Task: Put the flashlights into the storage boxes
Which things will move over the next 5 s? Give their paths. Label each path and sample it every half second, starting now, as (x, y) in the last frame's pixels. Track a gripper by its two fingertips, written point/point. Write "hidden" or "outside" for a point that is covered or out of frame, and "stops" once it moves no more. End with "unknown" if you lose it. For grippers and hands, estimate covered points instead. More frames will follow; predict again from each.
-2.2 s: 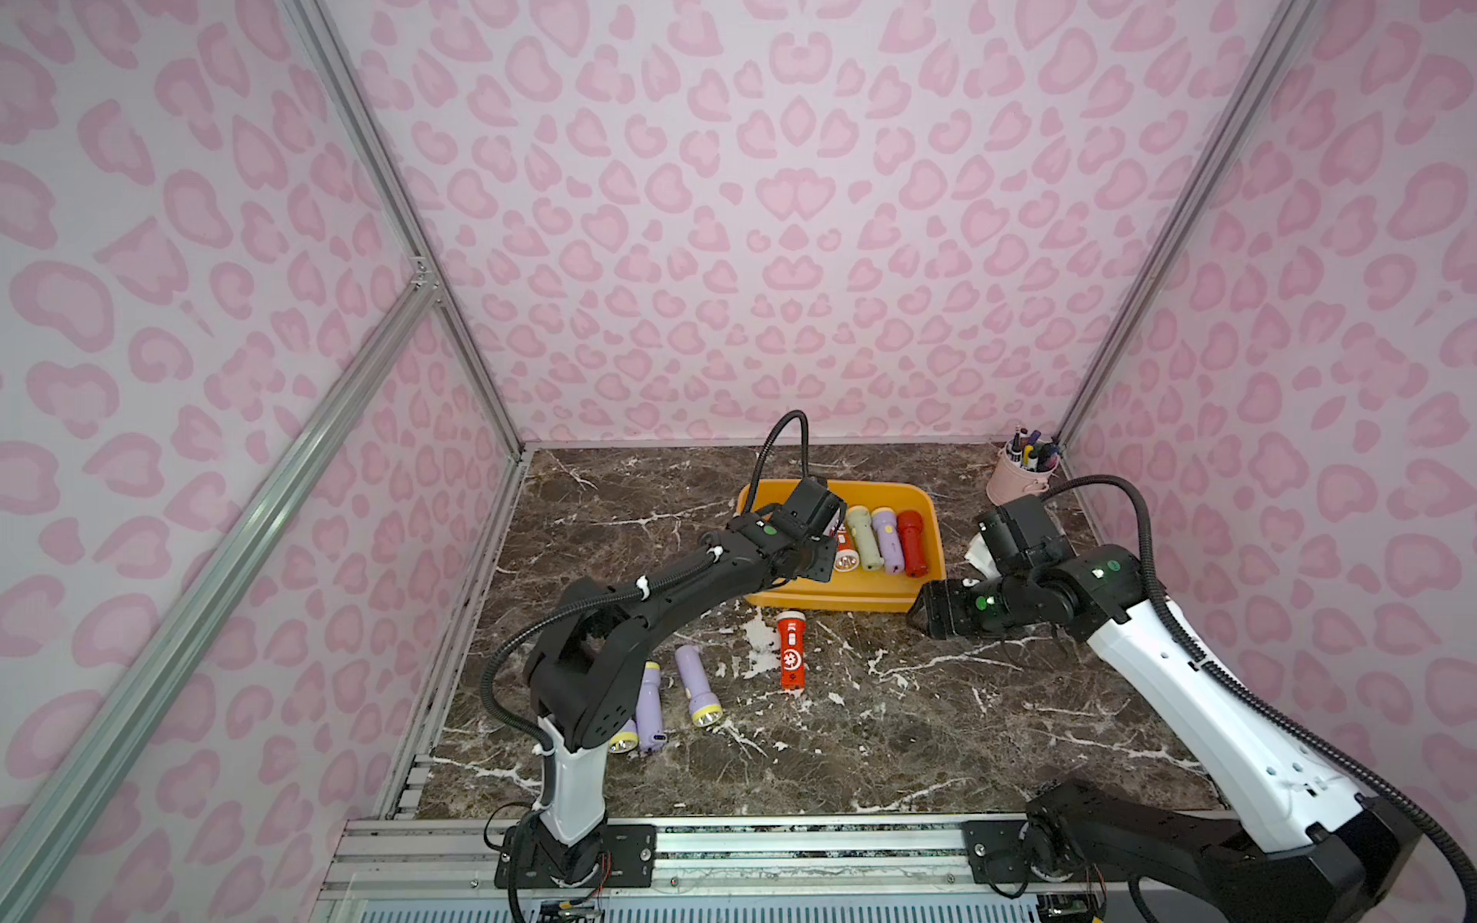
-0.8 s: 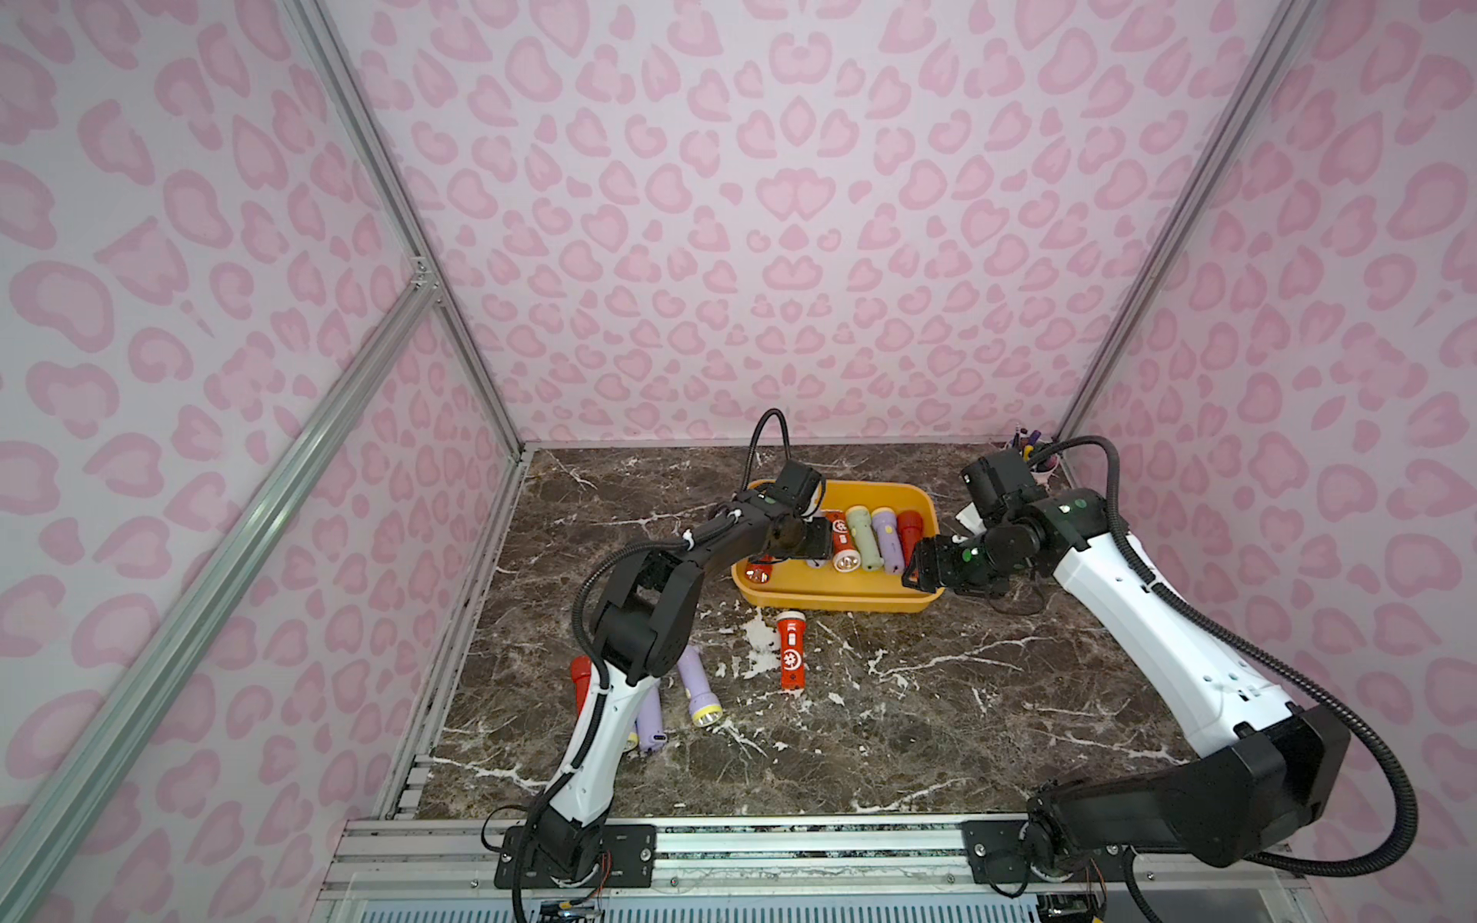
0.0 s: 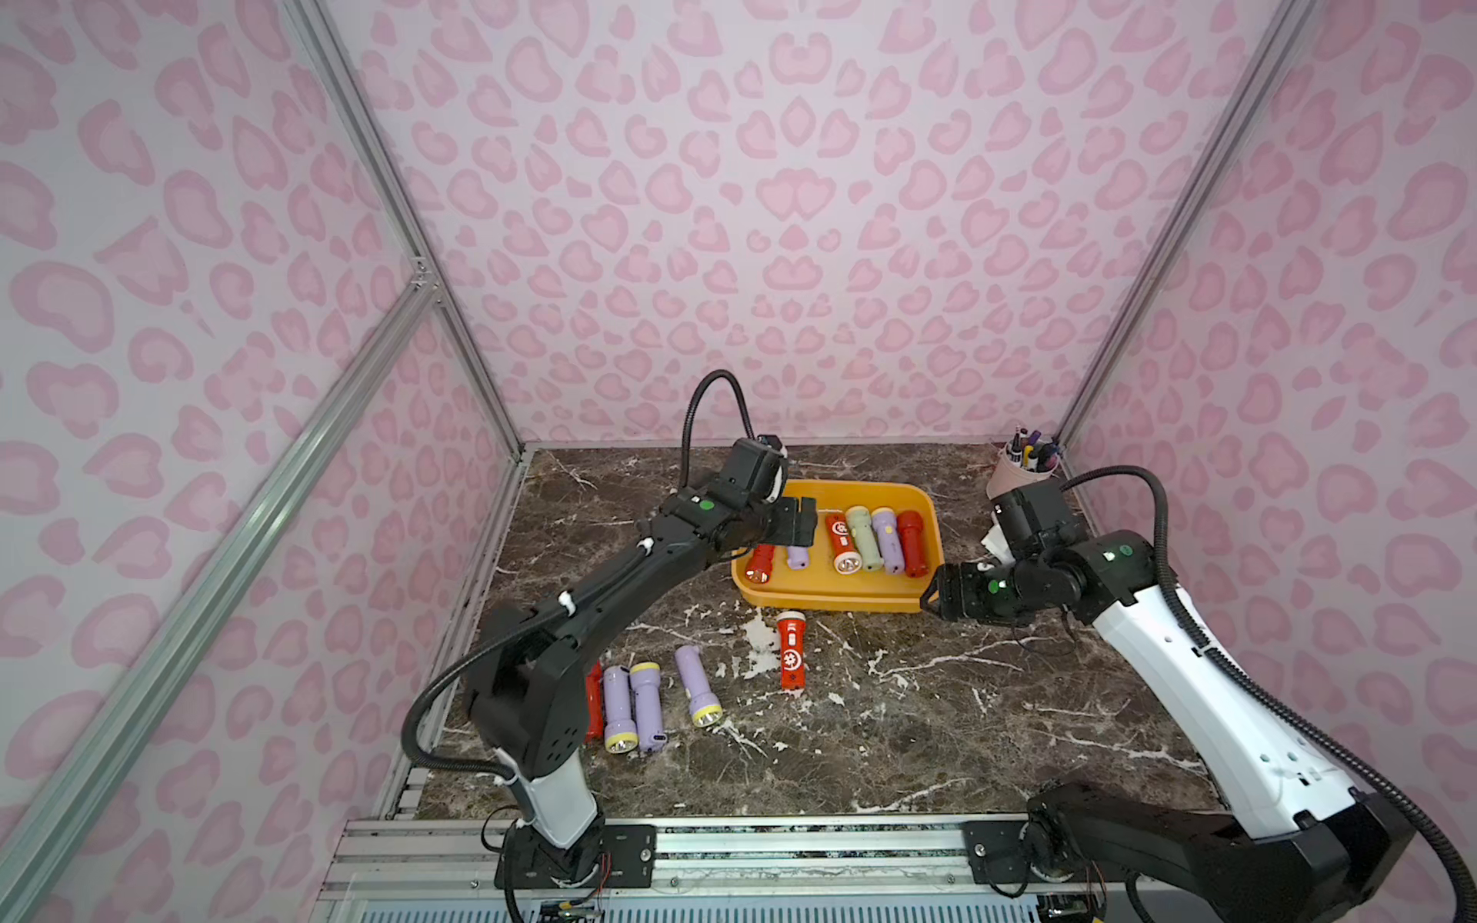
red flashlight with white logo: (792, 651) hidden hidden hidden hidden hidden hidden hidden (819, 533) stops
robot's left gripper: (764, 517)/(818, 521) (734, 647)/(790, 658) (759, 653)/(813, 664) (773, 661)/(813, 670) (784, 664)/(806, 670) (797, 623)/(820, 629) (803, 551)/(825, 555) (807, 534)/(828, 535) (817, 539)/(838, 539) (808, 541)/(838, 540) (802, 518)/(839, 518)
robot's right gripper: (922, 604)/(965, 608) (894, 643)/(935, 640) (911, 663)/(953, 660) (920, 662)/(963, 660) (919, 658)/(963, 657) (899, 642)/(941, 640) (893, 615)/(935, 615) (905, 584)/(947, 588) (914, 571)/(956, 577) (921, 578)/(963, 584) (914, 584)/(954, 588)

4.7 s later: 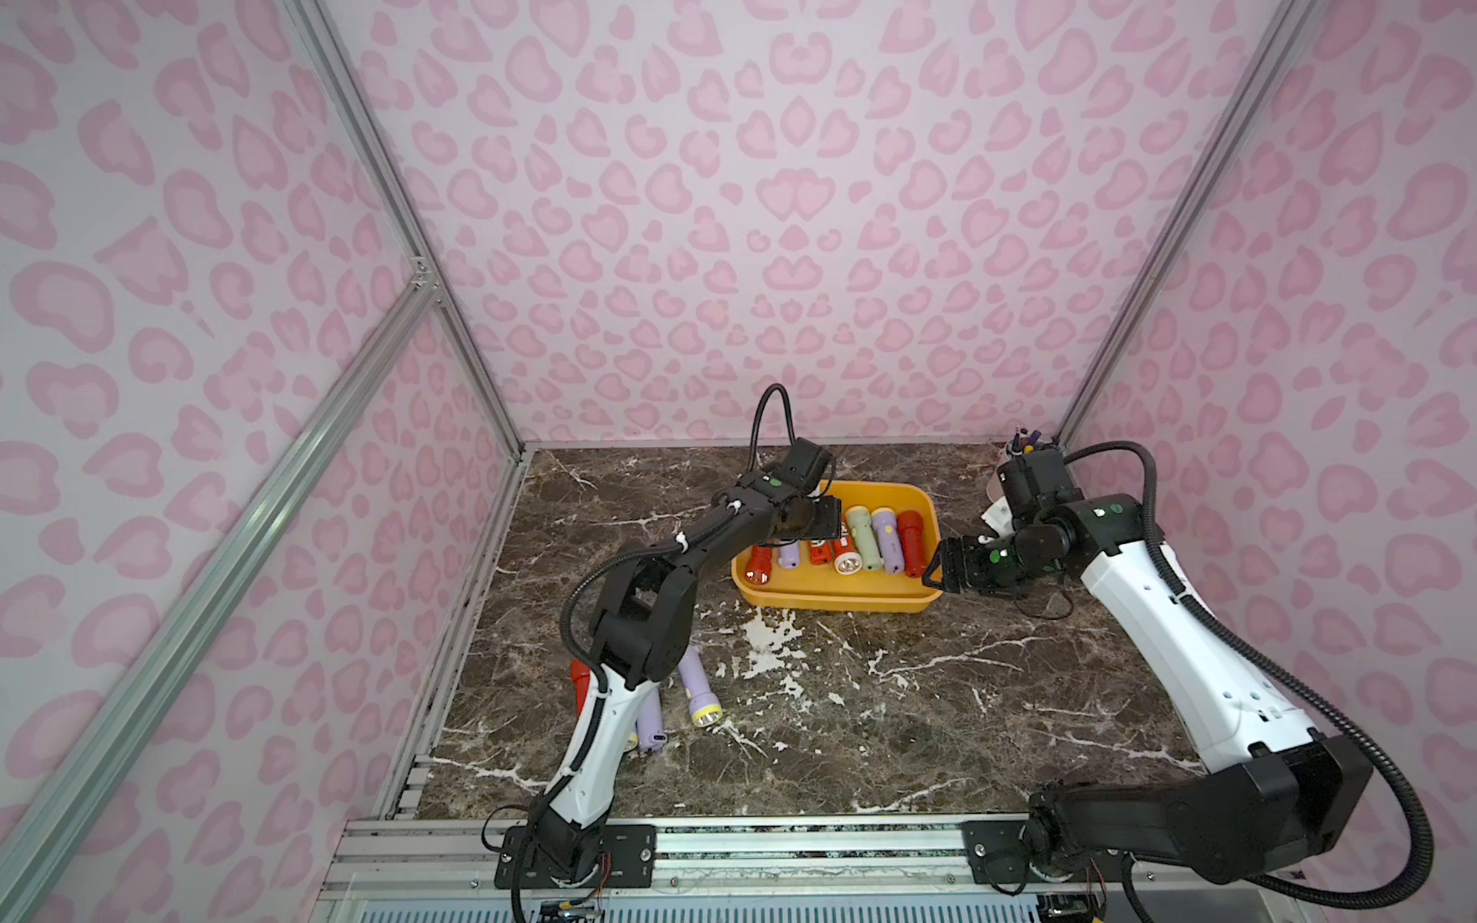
purple flashlight with yellow head: (697, 685) (697, 685) (697, 685) (697, 685) (697, 685) (699, 685) (707, 681) (713, 678) (724, 651) (748, 580) (751, 548)
robot's left gripper: (809, 527)/(842, 526) (778, 563)/(818, 564) (672, 624)/(722, 617) (654, 638)/(709, 630) (667, 646)/(716, 636) (681, 659)/(724, 648) (689, 668)/(724, 659) (699, 661)/(721, 656) (704, 637)/(727, 633) (743, 548)/(766, 547) (753, 511)/(773, 510)
robot's right gripper: (925, 580)/(966, 585) (897, 597)/(936, 599) (856, 659)/(895, 651) (863, 664)/(902, 658) (863, 665)/(904, 660) (868, 648)/(909, 646) (877, 640)/(917, 638) (880, 642)/(919, 639) (870, 627)/(908, 624) (871, 604)/(910, 603) (878, 585)/(919, 587)

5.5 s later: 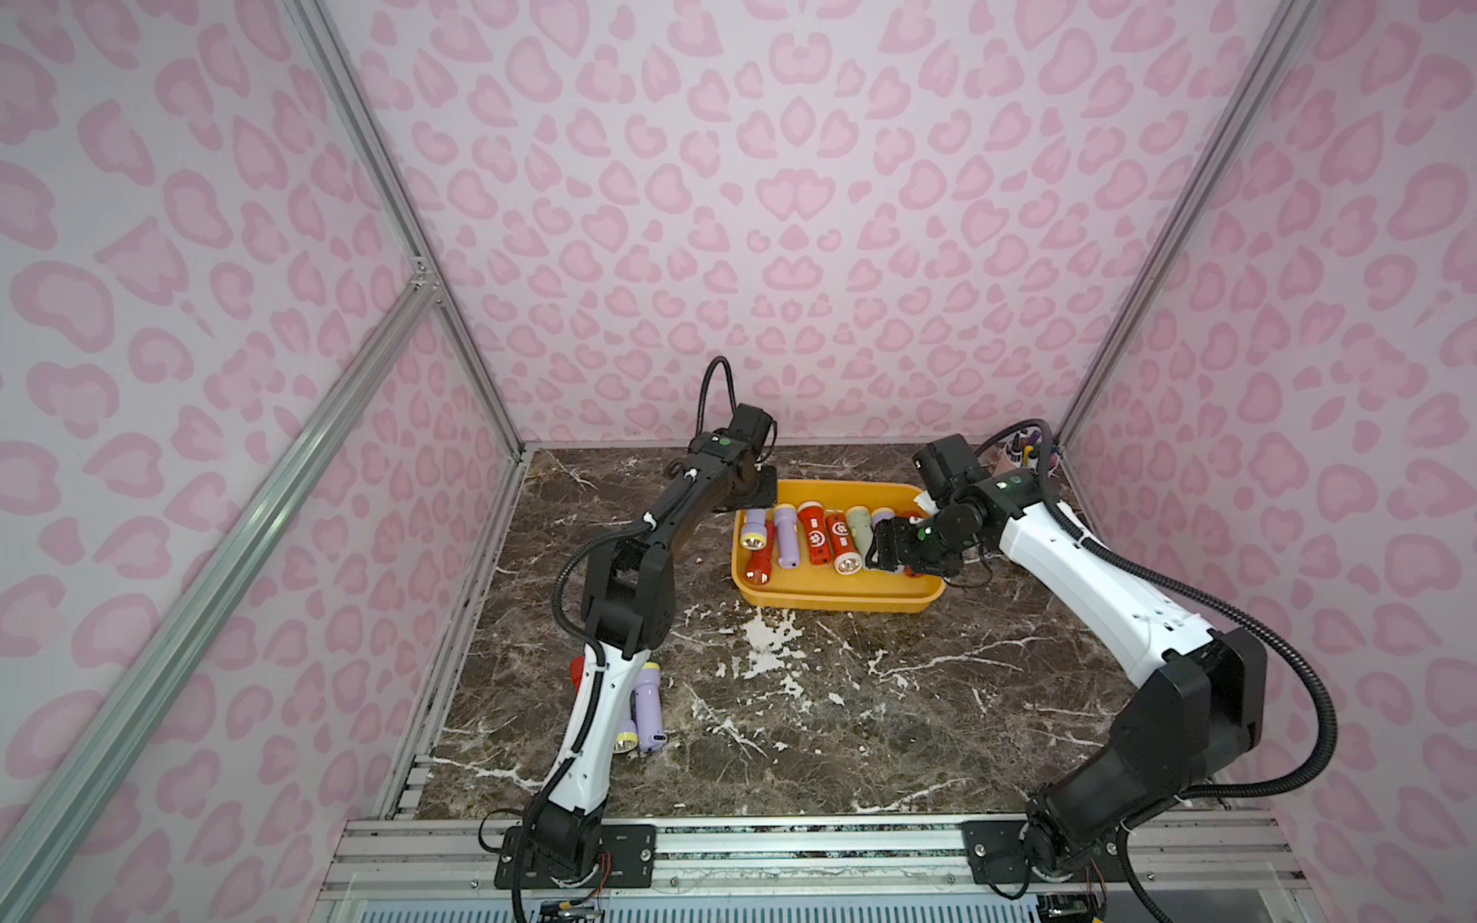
purple flashlight with yellow rim: (649, 706) (649, 706) (649, 706) (649, 706) (649, 706) (654, 705) (681, 690) (716, 642) (753, 586) (789, 531) (778, 533)
robot's left gripper: (751, 500)/(770, 498) (748, 500)/(778, 498) (717, 498)/(752, 495) (650, 634)/(689, 625) (637, 704)/(676, 692) (640, 716)/(676, 704) (669, 691)/(693, 685) (706, 627)/(726, 623) (762, 544)/(782, 544) (784, 514)/(802, 514) (772, 525)/(790, 525)
robot's right gripper: (868, 561)/(908, 566) (856, 549)/(897, 554) (857, 573)/(898, 575) (851, 632)/(890, 626) (858, 667)/(895, 659) (864, 672)/(902, 663) (829, 723)/(860, 699) (838, 691)/(870, 672) (859, 650)/(893, 637) (883, 627)/(919, 620) (885, 616)/(922, 613)

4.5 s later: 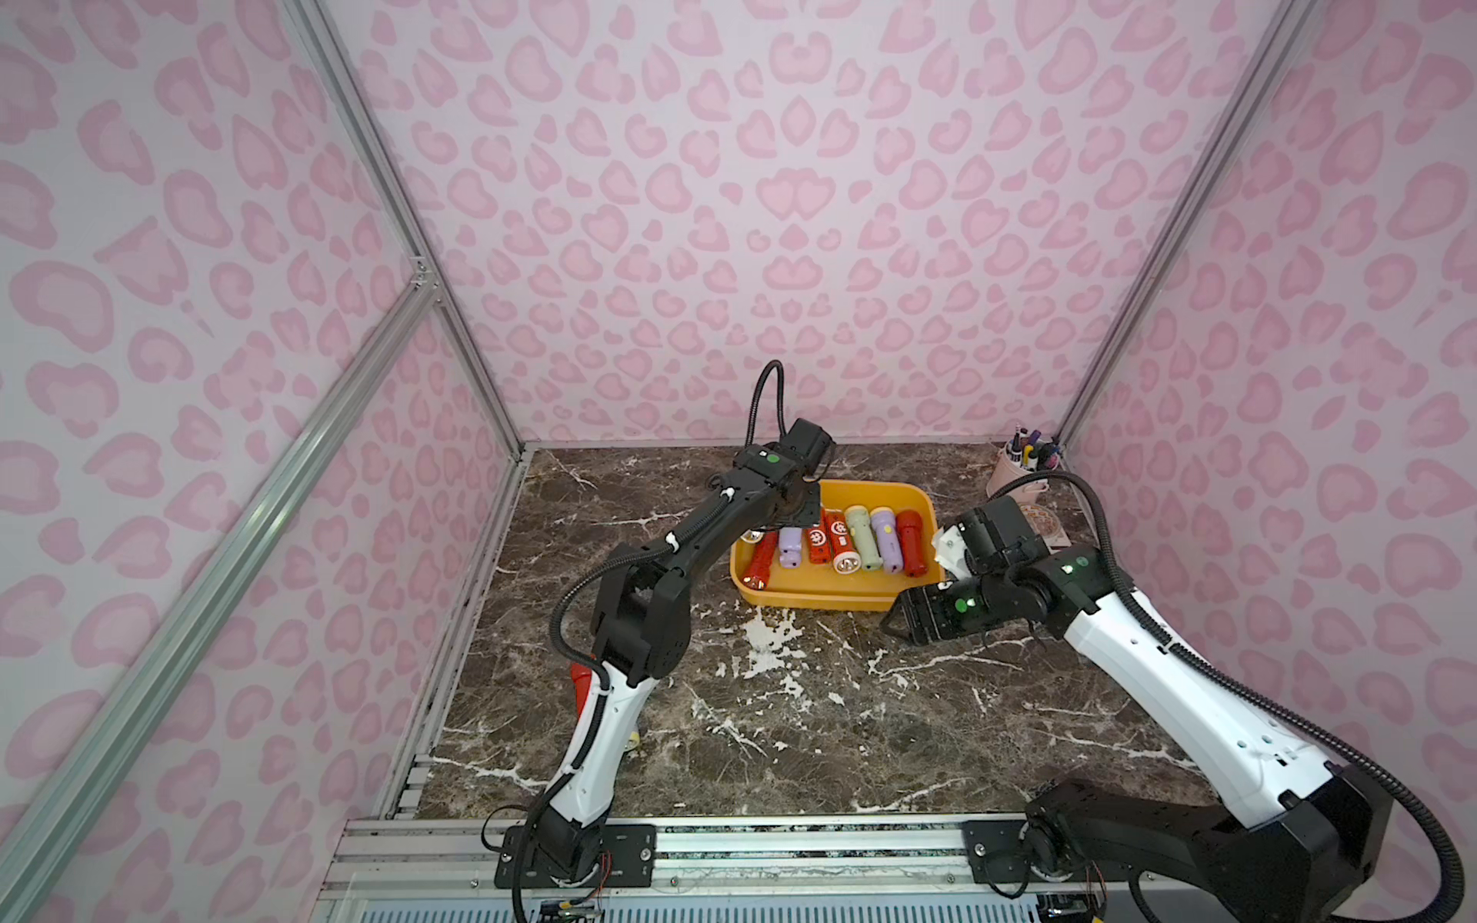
purple flashlight with yellow head: (619, 708) (619, 708) (619, 708) (619, 708) (619, 708) (619, 708) (623, 706) (647, 686) (672, 632) (745, 545) (794, 510)
robot's left gripper: (784, 514)/(802, 514) (772, 525)/(790, 525) (767, 503)/(799, 502) (711, 538)/(746, 537) (634, 650)/(672, 641) (608, 705)/(650, 690) (611, 714)/(655, 699) (632, 700)/(655, 694) (661, 634)/(684, 629) (735, 540)/(757, 539) (789, 507)/(810, 506)
robot's right gripper: (883, 627)/(919, 620) (885, 616)/(922, 613) (883, 612)/(919, 610) (877, 634)/(912, 628) (860, 661)/(893, 650) (861, 688)/(893, 674) (863, 684)/(896, 671) (860, 678)/(894, 665) (860, 650)/(894, 640) (867, 617)/(901, 610) (881, 602)/(916, 599)

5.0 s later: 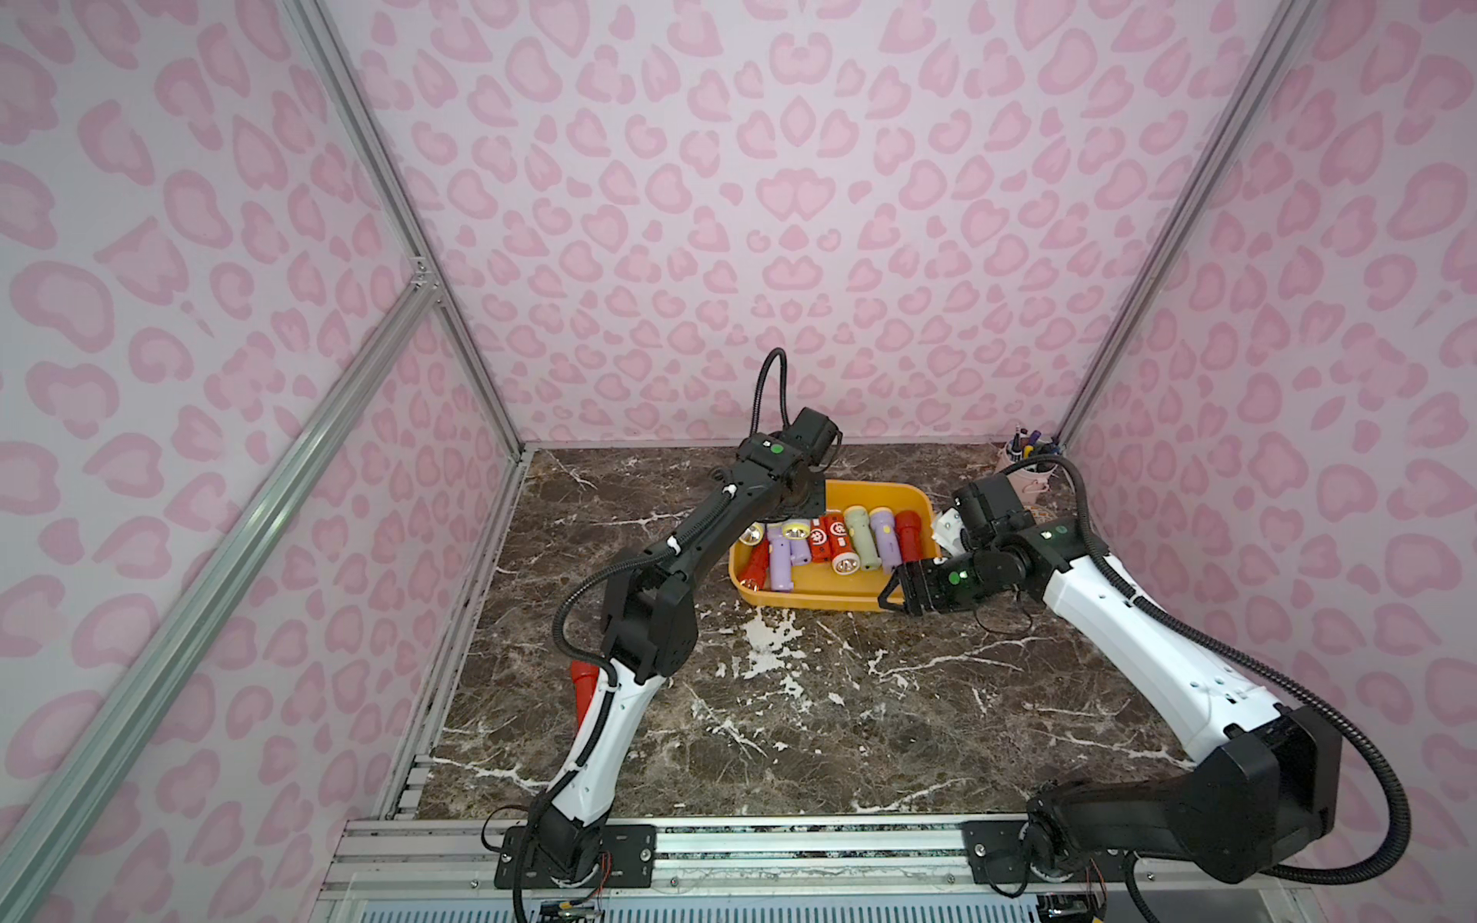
robot's left gripper: (789, 507)/(810, 506) (806, 521)/(826, 520) (806, 521)/(825, 520) (799, 520)/(827, 518) (799, 503)/(830, 501) (751, 517)/(788, 516) (642, 632)/(685, 622) (581, 697)/(634, 673) (564, 723)/(615, 691) (577, 718)/(618, 692) (593, 710)/(623, 692)
robot's right gripper: (881, 602)/(916, 599) (891, 595)/(927, 595) (896, 599)/(932, 600) (897, 598)/(933, 599) (899, 600)/(935, 601) (882, 610)/(916, 607) (818, 668)/(848, 651) (741, 701)/(768, 675) (741, 705)/(768, 678) (767, 679)/(795, 658) (786, 660)/(815, 643)

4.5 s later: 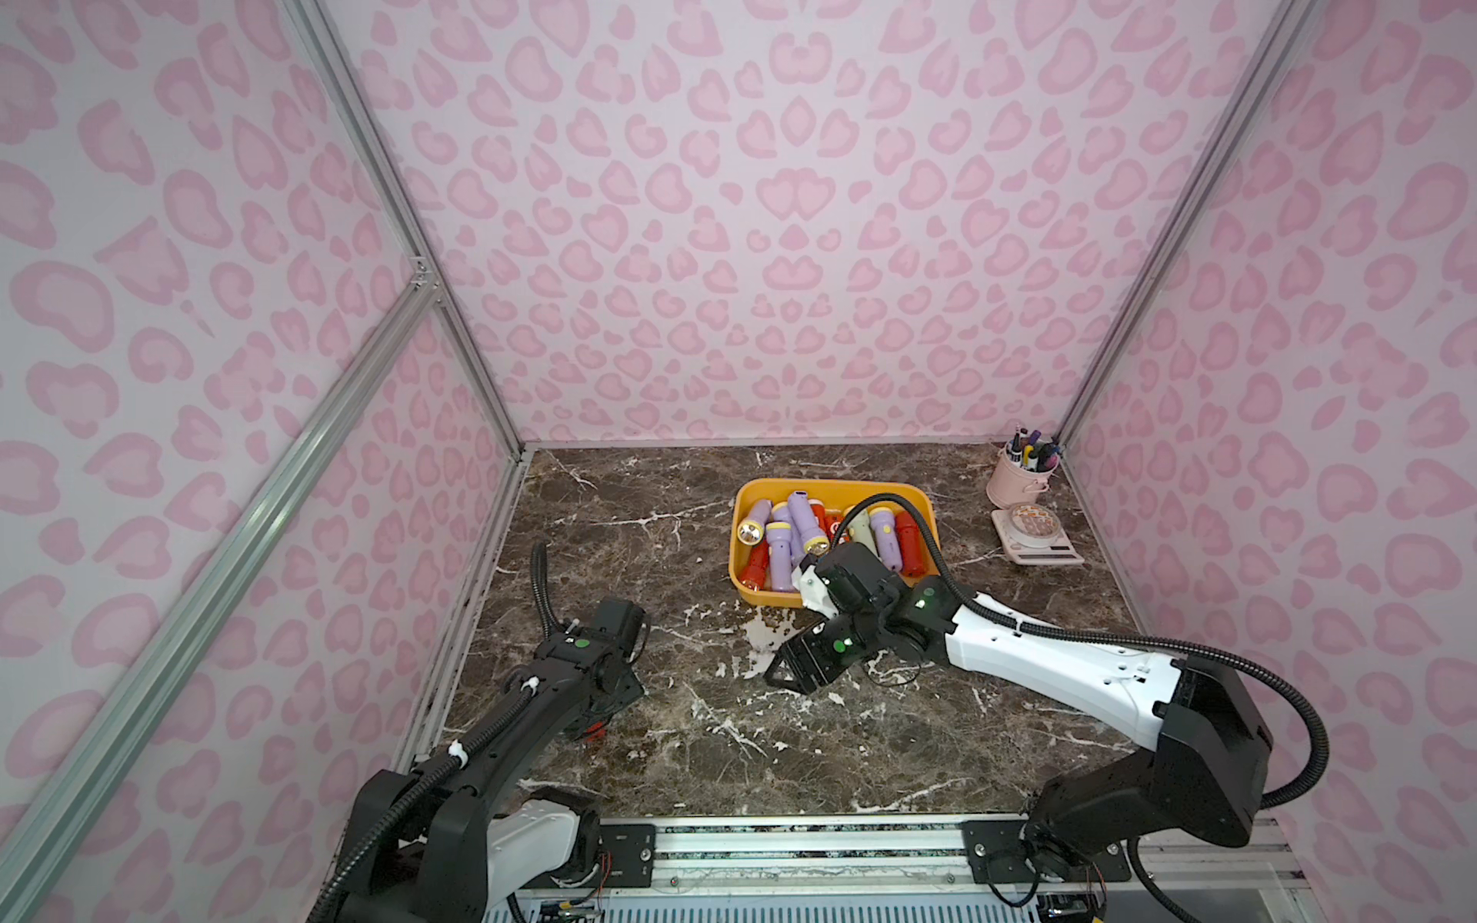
plain red flashlight: (588, 697) (607, 686) (625, 675) (644, 665) (699, 609) (792, 540) (845, 521) stops
robot's left gripper: (577, 718)/(618, 692) (593, 710)/(623, 692) (607, 699)/(628, 687) (633, 670)/(655, 660) (691, 610)/(714, 604) (787, 538)/(809, 536) (849, 524)/(869, 521) (847, 527)/(866, 524) (843, 527)/(863, 523) (839, 522)/(868, 515) (829, 489)/(864, 482)
robot's right gripper: (767, 679)/(795, 658) (786, 660)/(815, 643) (793, 655)/(821, 638) (802, 657)/(831, 641) (833, 653)/(863, 639) (873, 636)/(907, 629) (896, 638)/(931, 634) (908, 637)/(944, 636) stops

